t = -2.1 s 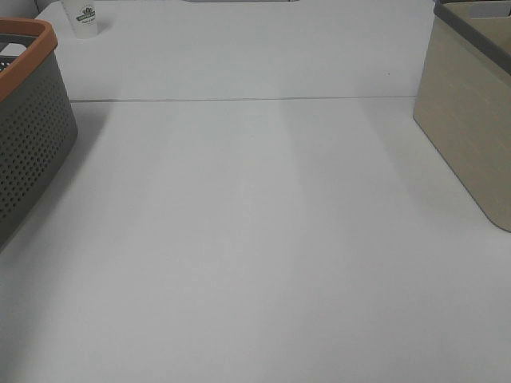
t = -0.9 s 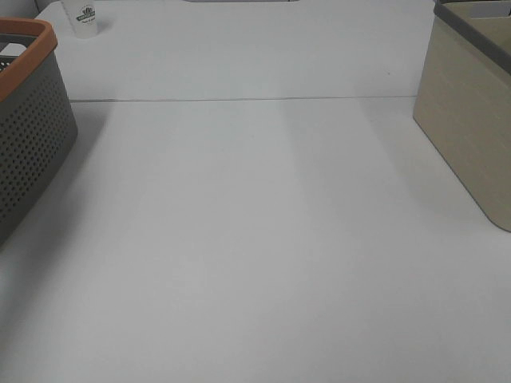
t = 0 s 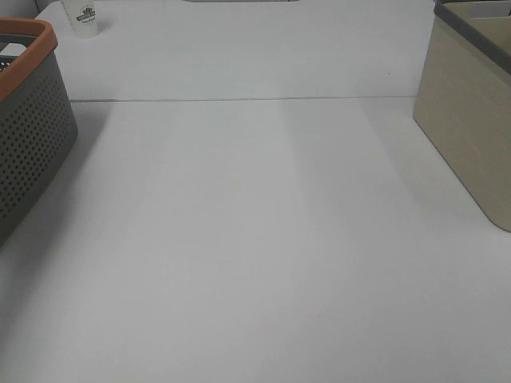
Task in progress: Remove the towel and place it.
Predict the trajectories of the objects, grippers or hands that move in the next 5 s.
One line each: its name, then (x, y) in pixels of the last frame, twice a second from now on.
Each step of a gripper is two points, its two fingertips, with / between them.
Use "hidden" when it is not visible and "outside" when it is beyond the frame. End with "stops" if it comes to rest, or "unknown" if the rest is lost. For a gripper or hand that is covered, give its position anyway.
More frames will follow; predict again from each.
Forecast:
dark gray towel: hidden hidden hidden hidden hidden (5, 29) (45, 30) (95, 31) (144, 38) (171, 81) (168, 110)

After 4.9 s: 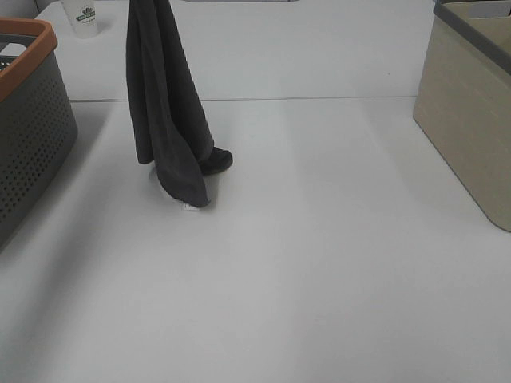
dark gray towel: (168, 108) (171, 116) (171, 117) (171, 117) (170, 117) (169, 117) (168, 117) (168, 117) (168, 117) (175, 106) (185, 90)
right gripper: outside (466, 169)/(468, 144) (361, 174)/(383, 145) (273, 180)/(300, 154) (217, 192)/(237, 169) (191, 207)/(209, 184) (176, 211)/(194, 191) (166, 214)/(185, 197) (162, 214)/(179, 203) (202, 191)/(213, 181) (258, 158)/(261, 149)

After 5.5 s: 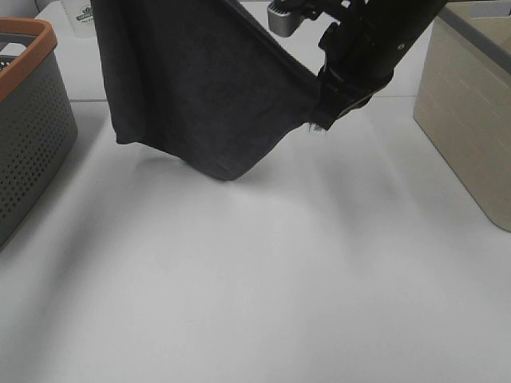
dark gray towel: (196, 73) (211, 66) (219, 60) (240, 77) (262, 97) (245, 144) (235, 176) (235, 185) (236, 189) stops
left gripper: outside outside outside outside (146, 72)/(145, 77) (123, 156)/(121, 161) (111, 215)/(108, 222) (119, 210)/(116, 218) (130, 150)/(130, 159) (136, 80)/(137, 90) (94, 13)/(94, 21)
right gripper: (319, 124)/(313, 116) (346, 46)/(341, 37) (342, 17)/(337, 10) (348, 53)/(344, 46) (356, 101)/(352, 91) (349, 185)/(345, 172) (344, 244)/(340, 227) (345, 246)/(337, 227) (348, 214)/(334, 191) (344, 173)/(326, 145) (326, 78)/(317, 56)

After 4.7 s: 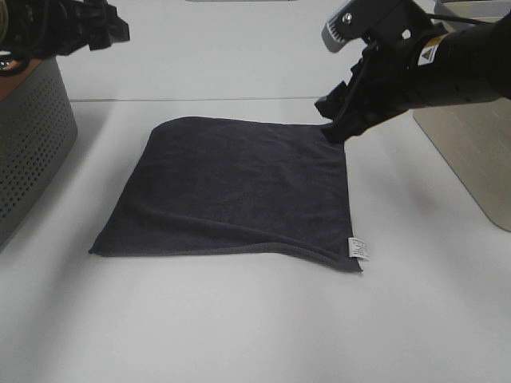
left gripper: (128, 28)/(129, 38) (66, 2)/(65, 9) (42, 1)/(40, 6) outside outside (45, 11)/(42, 22) outside outside outside outside outside
right gripper: (327, 136)/(317, 106) (324, 34)/(316, 19) outside outside outside (449, 12)/(403, 21) outside outside outside outside outside

